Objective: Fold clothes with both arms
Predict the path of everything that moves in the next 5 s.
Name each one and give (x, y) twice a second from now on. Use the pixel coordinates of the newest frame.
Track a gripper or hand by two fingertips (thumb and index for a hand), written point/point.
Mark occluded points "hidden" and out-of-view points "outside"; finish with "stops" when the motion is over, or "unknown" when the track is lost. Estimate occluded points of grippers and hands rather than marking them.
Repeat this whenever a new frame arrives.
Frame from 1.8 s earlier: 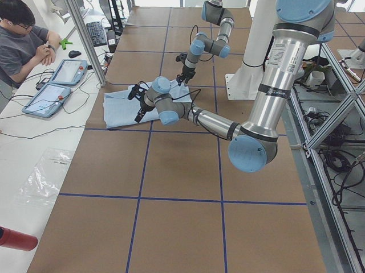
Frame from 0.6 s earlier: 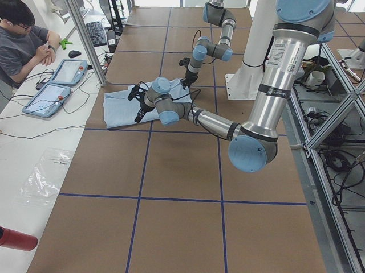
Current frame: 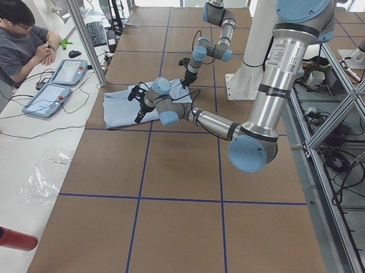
light blue shirt: (148, 105) (148, 105) (148, 105) (148, 105) (148, 105) (148, 105) (148, 105) (148, 105) (152, 103) (158, 99) (163, 97)
robot's left gripper: (136, 121)/(143, 110) (137, 121)/(144, 109) (154, 112)/(158, 99) (180, 111)/(179, 97) (189, 110)/(186, 101) (189, 109)/(186, 101) (189, 111)/(187, 104) (190, 112)/(188, 104) (189, 105)/(189, 105) (194, 91)/(194, 91) (212, 77)/(212, 77)
robot's right gripper: (183, 89)/(186, 88) (183, 88)/(183, 88) (182, 88)/(182, 88) (181, 87)/(181, 87) (181, 87)/(181, 87) (181, 87)/(181, 87) (181, 87)/(181, 87) (181, 87)/(181, 87) (182, 86)/(182, 86) (188, 74)/(188, 74) (203, 60)/(203, 60)

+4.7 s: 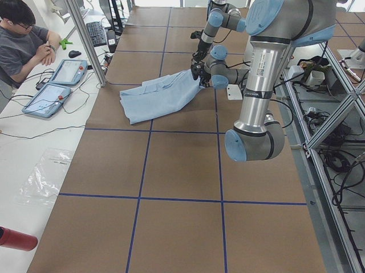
light blue shirt: (161, 98) (164, 97) (168, 96) (167, 98) (162, 100) (159, 101) (156, 102) stops
robot's left gripper: (200, 85)/(200, 85) (215, 74)/(215, 74) (205, 75)/(205, 75) (176, 82)/(176, 82) (152, 96)/(152, 96) (144, 108)/(144, 108) (139, 110)/(139, 109) (135, 110)/(137, 103) (139, 111)/(145, 99) stops
robot's right gripper: (195, 67)/(195, 67) (204, 59)/(204, 59) (192, 62)/(192, 62) (170, 70)/(170, 70) (153, 78)/(153, 78) (146, 83)/(146, 83) (142, 83)/(142, 83) (135, 80)/(140, 77) (140, 76)/(147, 70) (158, 79)/(164, 72) (165, 83)/(170, 77)

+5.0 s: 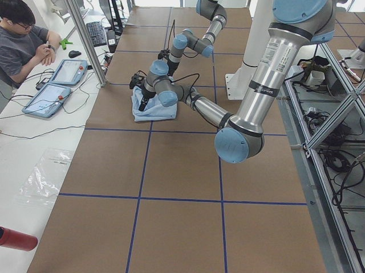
human hand on the left: (48, 46)/(51, 49) (48, 46)/(51, 49) (48, 46)/(51, 49) (48, 46)/(51, 49) (48, 46)/(51, 49) (48, 46)/(51, 49) (48, 46)/(51, 49) (48, 45)/(51, 49) (43, 42)/(45, 45) (23, 30)/(24, 28) (5, 18)/(3, 13)
robot's left gripper: (141, 110)/(146, 99) (141, 111)/(146, 100) (141, 111)/(146, 100) (141, 111)/(146, 100) (141, 112)/(146, 100) (145, 115)/(151, 103) (146, 125)/(156, 114) (151, 154)/(161, 139) (154, 167)/(162, 151) (156, 171)/(163, 154) (165, 180)/(170, 162)
robot's right gripper: (164, 83)/(170, 77) (166, 82)/(167, 80) (161, 81)/(161, 81) (157, 82)/(157, 82) (152, 81)/(156, 77) (147, 69)/(152, 62) (149, 45)/(152, 38) (159, 23)/(159, 17) (171, 13)/(172, 7) (178, 12)/(179, 7) (184, 5)/(185, 0)

